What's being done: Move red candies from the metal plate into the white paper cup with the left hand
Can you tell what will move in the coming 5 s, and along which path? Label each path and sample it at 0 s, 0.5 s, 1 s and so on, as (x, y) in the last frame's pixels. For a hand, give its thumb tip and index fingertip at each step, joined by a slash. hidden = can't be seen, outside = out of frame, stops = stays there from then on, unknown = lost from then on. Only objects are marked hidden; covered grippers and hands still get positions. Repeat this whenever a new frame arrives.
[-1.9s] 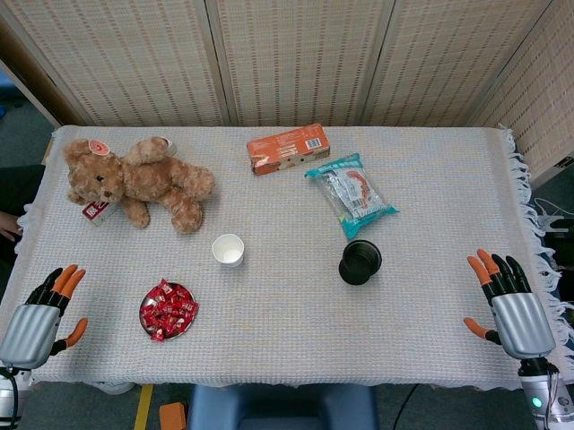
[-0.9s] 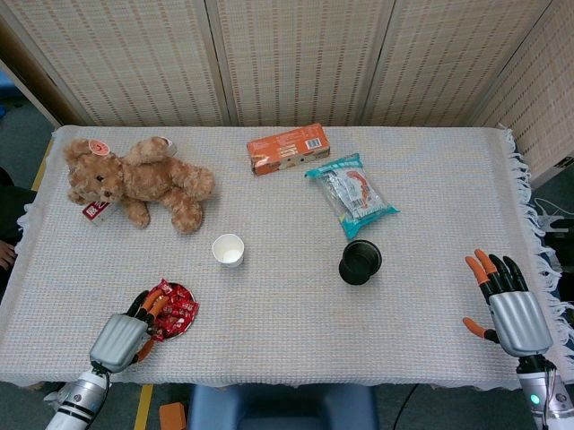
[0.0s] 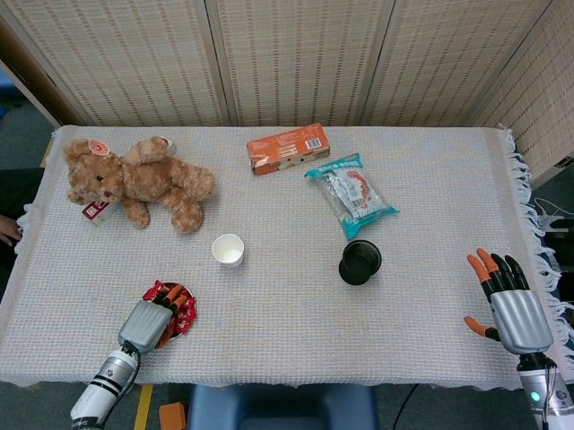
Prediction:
red wrapped candy: hidden hidden hidden (170, 303) (172, 290) (194, 270) (217, 256) (229, 250) (231, 248) stops
left robot hand: (170, 331)/(186, 298) (168, 327)/(177, 306) (170, 322)/(174, 306) (168, 313)/(172, 296) (169, 300)/(173, 279) (192, 279)/(196, 259) (216, 262)/(220, 244) (228, 254)/(233, 237) (229, 253)/(235, 236) stops
right robot hand: (465, 318)/(468, 256) (465, 320)/(467, 258) (464, 320)/(465, 259) (464, 320)/(466, 258) (464, 319)/(467, 257) (466, 318)/(468, 257) (469, 317)/(473, 254) (473, 315)/(479, 252) stops

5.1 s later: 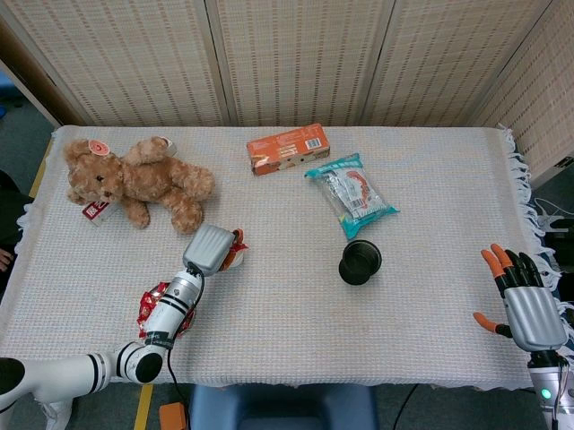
red wrapped candy: (236, 247) (234, 245) (235, 246) (233, 249) (231, 251) (229, 255) (229, 255) (231, 254) (231, 254) (228, 255) (224, 256)
left robot hand: (233, 253)/(240, 237) (229, 251)/(237, 234) (228, 254)/(238, 235) (223, 259)/(234, 237) (218, 264)/(232, 239) (215, 270)/(230, 244) (216, 273)/(232, 245) (217, 279)/(237, 244) (216, 283)/(238, 246) (204, 287)/(227, 247) (194, 292)/(219, 252)

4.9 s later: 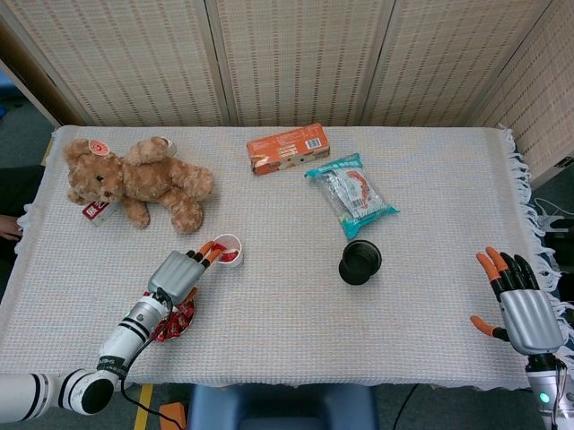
left robot hand: (196, 290)/(221, 251) (190, 297)/(214, 259) (197, 300)/(223, 261) (203, 301)/(229, 261) (151, 339)/(172, 295) (146, 337)/(165, 295) (149, 335)/(166, 292) (157, 332)/(177, 290) (160, 331)/(178, 293) (161, 328)/(172, 302) (162, 326)/(170, 304)
right robot hand: (472, 318)/(478, 254) (471, 319)/(476, 256) (473, 319)/(477, 256) (473, 319)/(478, 256) (467, 322)/(471, 259) (464, 323)/(466, 260) stops

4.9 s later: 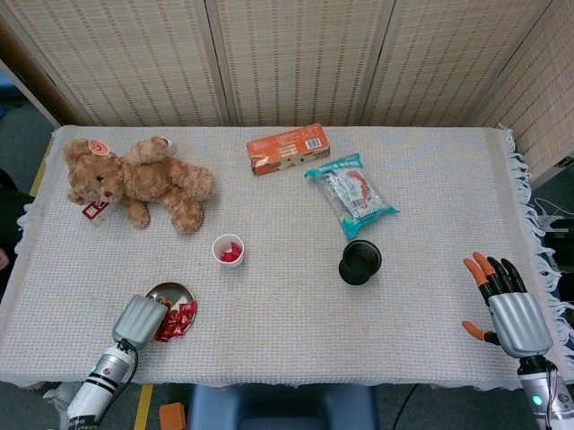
red wrapped candy: hidden hidden hidden hidden (191, 268) hidden hidden (203, 285) (205, 289) stops
left robot hand: (161, 326)/(170, 305) (162, 324)/(170, 304) (166, 318)/(172, 300) (178, 292)/(185, 274) (195, 268)/(202, 250) (218, 255)/(226, 238) (224, 255)/(234, 236) (225, 258)/(240, 233) (226, 261)/(241, 234) (196, 293)/(210, 264) (188, 312)/(200, 285)
right robot hand: (464, 322)/(465, 261) (465, 322)/(466, 260) (465, 322)/(466, 259) (466, 320)/(468, 257) (468, 318)/(471, 256) (473, 317)/(478, 254) (475, 316)/(482, 252) (477, 315)/(484, 252) (476, 316)/(484, 252) (472, 318)/(478, 255) (469, 320)/(474, 257)

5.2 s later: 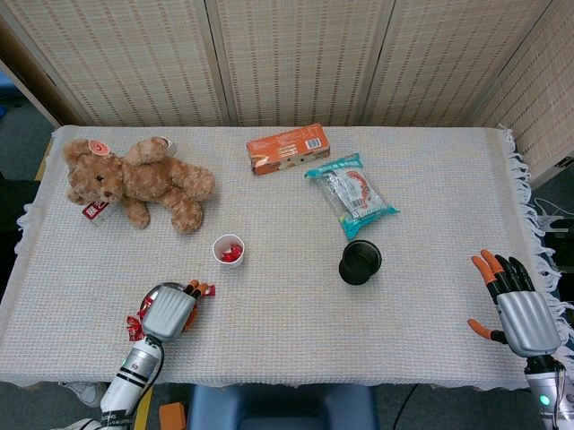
red wrapped candy: (206, 291) hidden hidden hidden (207, 289) (223, 251) (232, 246) stops
left robot hand: (196, 311)/(206, 287) (206, 308)/(215, 284) (208, 304)/(217, 284) (207, 301)/(215, 284) (212, 289)/(217, 273) (228, 254)/(231, 236) (229, 254)/(238, 230) (222, 267)/(236, 237) (158, 329)/(168, 293) (143, 348)/(149, 307) (152, 344)/(155, 303)

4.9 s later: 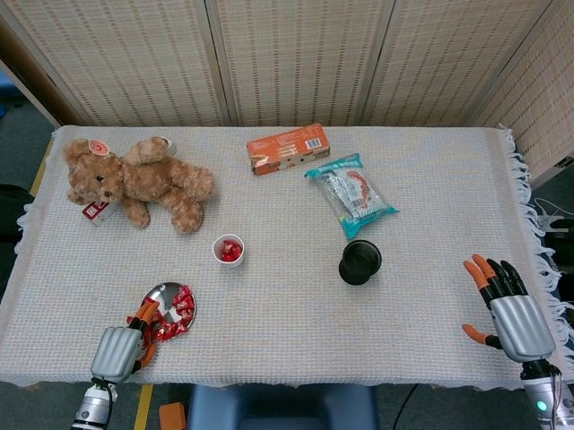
red wrapped candy: (135, 328) (135, 328) (134, 328) (132, 327) (130, 326) (127, 329) (123, 335) (120, 341) (116, 338) (123, 320) (156, 283)
left robot hand: (153, 345)/(157, 304) (144, 341)/(146, 302) (138, 339)/(139, 305) (132, 338)/(133, 311) (126, 337)/(129, 317) (123, 340)/(126, 322) (121, 343)/(121, 325) (118, 345)/(117, 328) (116, 340)/(115, 326) (123, 324)/(124, 309) (156, 288)/(156, 271)

